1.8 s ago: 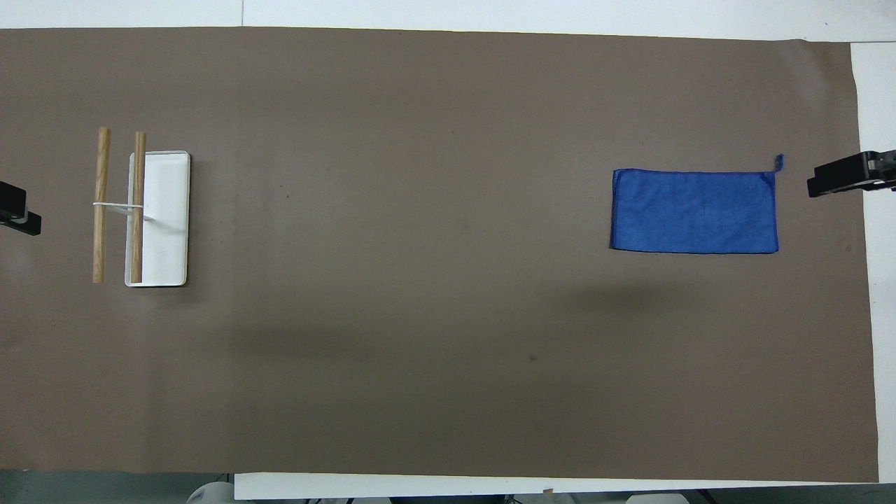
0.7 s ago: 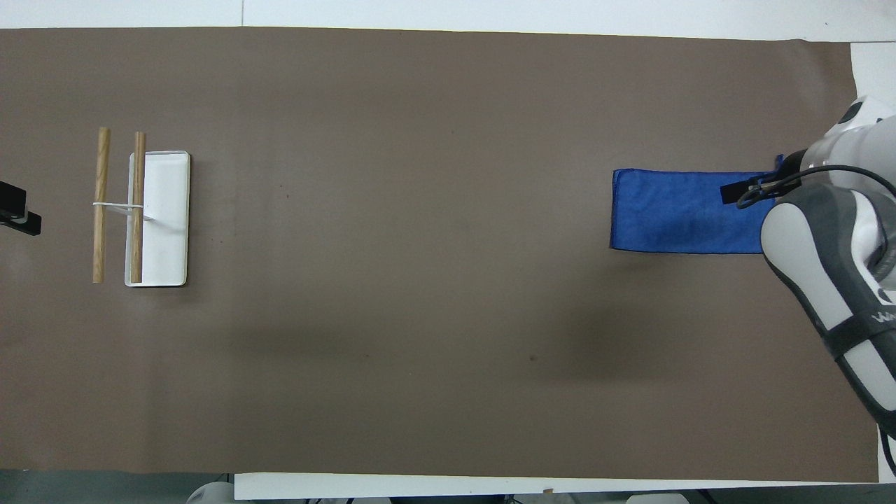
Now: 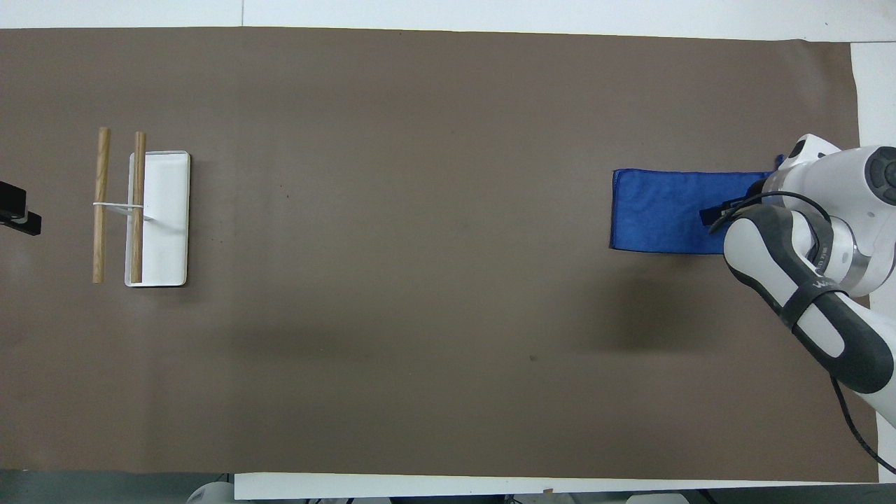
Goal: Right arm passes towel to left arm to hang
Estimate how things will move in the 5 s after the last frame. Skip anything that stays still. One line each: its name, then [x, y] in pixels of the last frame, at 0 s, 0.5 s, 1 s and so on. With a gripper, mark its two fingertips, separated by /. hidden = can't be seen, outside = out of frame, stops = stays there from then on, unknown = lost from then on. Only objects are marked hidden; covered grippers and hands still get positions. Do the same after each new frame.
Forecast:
blue towel: [694, 211] [696, 211] [674, 214] [598, 237] [460, 236] [332, 233] [279, 231] [265, 231] [265, 230] [265, 230] [274, 234]
robot's left gripper: [30, 226]/outside [30, 226]/outside [30, 226]/outside [37, 226]/outside [103, 205]/[45, 254] [176, 188]/[164, 257] [215, 192]/[223, 257] [238, 198]/[249, 259] [250, 216]/[253, 230] [251, 221]/[252, 223] [251, 219]/[251, 220]
robot's right gripper: [746, 204]/[703, 216] [727, 205]/[714, 209] [703, 211]/[700, 212] [608, 217]/[604, 216] [466, 220]/[463, 218] [347, 207]/[345, 204] [307, 209]/[306, 205] [292, 205]/[291, 200] [292, 204]/[291, 199] [292, 204]/[290, 199] [301, 216]/[290, 183]

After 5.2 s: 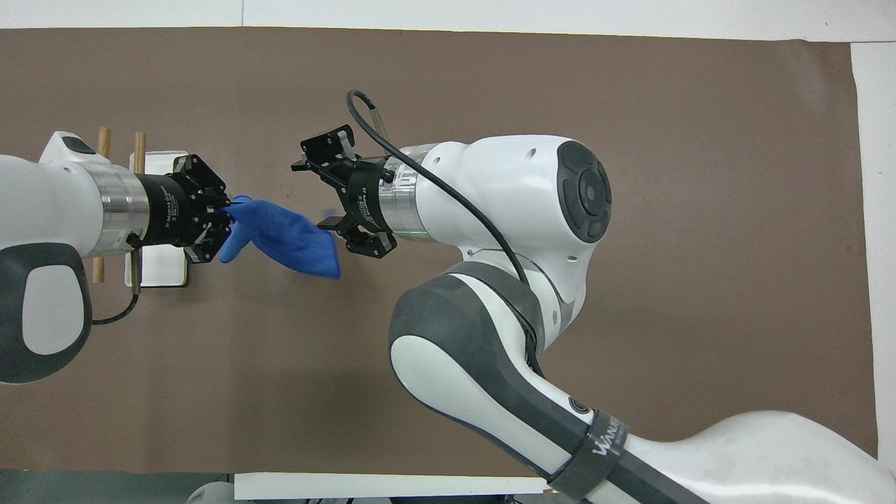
blue towel: [281, 237] [238, 223] [185, 210] [145, 195] [121, 185] [99, 181] [109, 189] [108, 197] [130, 204] [137, 206] [137, 206]
robot's left gripper: [242, 207]/[242, 209] [185, 188]/[185, 190] [137, 183]/[136, 185] [97, 171]/[97, 172] [64, 143]/[63, 144] [29, 136]/[28, 137] [36, 152]/[35, 153] [36, 176]/[35, 177] [32, 176]/[21, 187] [3, 179]/outside [22, 210]/outside
robot's right gripper: [321, 220]/[298, 170] [471, 207]/[426, 175] [681, 174]/[628, 165] [826, 170]/[757, 162] [839, 163]/[767, 159] stops

